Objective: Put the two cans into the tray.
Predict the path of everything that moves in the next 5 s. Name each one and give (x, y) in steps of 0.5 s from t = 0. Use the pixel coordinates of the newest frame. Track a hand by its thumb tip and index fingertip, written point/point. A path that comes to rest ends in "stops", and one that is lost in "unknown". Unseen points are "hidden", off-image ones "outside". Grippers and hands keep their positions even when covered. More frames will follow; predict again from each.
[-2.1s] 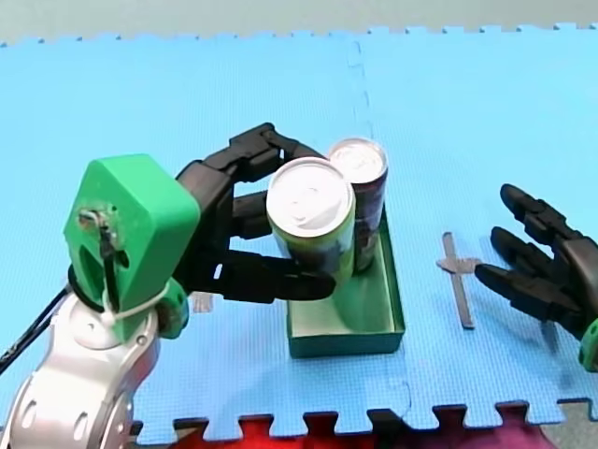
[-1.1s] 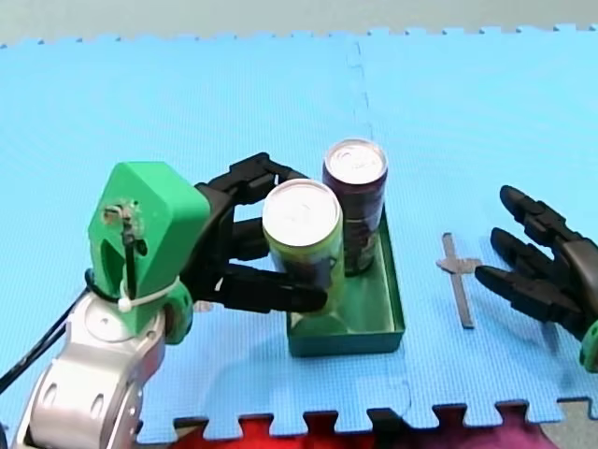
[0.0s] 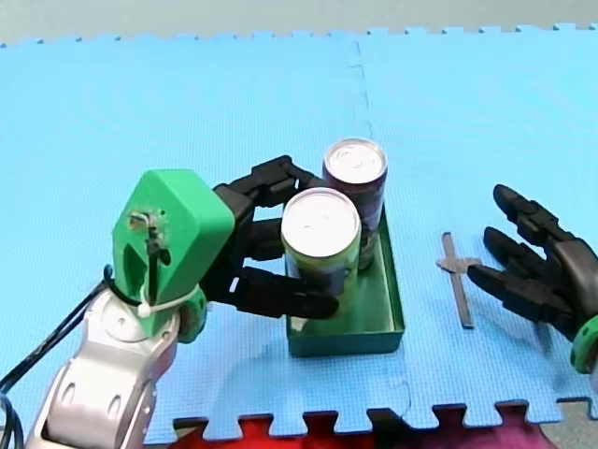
green drink can: (321, 253) (323, 258) (327, 271) (325, 273) (321, 277) (318, 280) (320, 278) (323, 272) (320, 275) (312, 284) (316, 278)
left robot hand: (336, 306)/(335, 192) (337, 312)/(337, 198) (337, 327)/(342, 214) (337, 328)/(341, 214) (335, 332)/(336, 221) (333, 335)/(331, 228) (335, 331)/(332, 225) (336, 324)/(336, 217) (329, 323)/(336, 222) (314, 323)/(336, 236) (316, 314)/(338, 224)

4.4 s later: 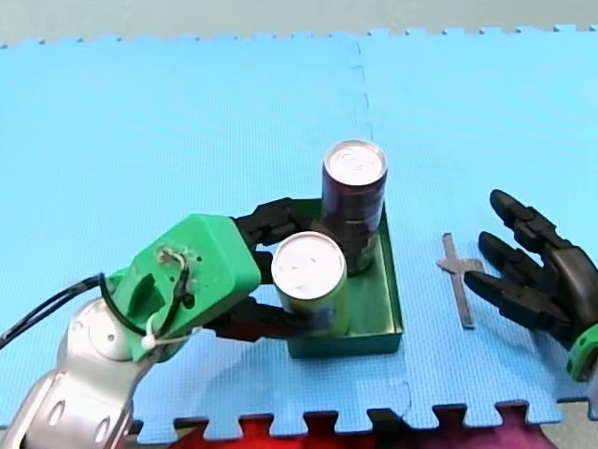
green drink can: (311, 284) (315, 282) (320, 269) (322, 256) (326, 261) (328, 269) (327, 268) (325, 260) stops
left robot hand: (313, 324)/(335, 238) (315, 320)/(340, 233) (320, 297)/(331, 201) (325, 280)/(331, 184) (328, 284)/(337, 191) (327, 301)/(340, 200) (325, 311)/(338, 197) (328, 283)/(334, 183) (327, 281)/(334, 182) (319, 291)/(329, 181) (320, 287)/(327, 172)

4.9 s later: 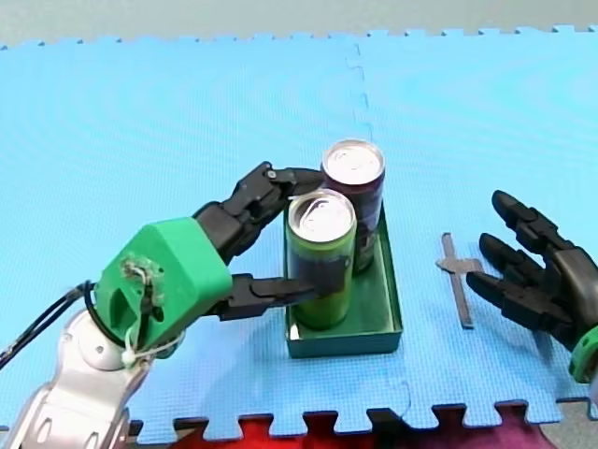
left robot hand: (318, 290)/(324, 177) (332, 273)/(337, 151) (346, 257)/(351, 124) (342, 247)/(351, 111) (253, 249)/(247, 132) (197, 270)/(179, 171) (179, 292)/(159, 202) (196, 310)/(175, 230) (216, 308)/(197, 234) (217, 307)/(200, 233) (218, 305)/(204, 231)
right robot hand: (467, 277)/(495, 194) (467, 277)/(494, 194) (466, 277)/(494, 194) (466, 278)/(493, 195) (469, 276)/(495, 194) (477, 274)/(504, 191) (478, 270)/(504, 184) (465, 267)/(489, 174) (443, 272)/(470, 171) (444, 278)/(473, 178) (445, 283)/(475, 184)

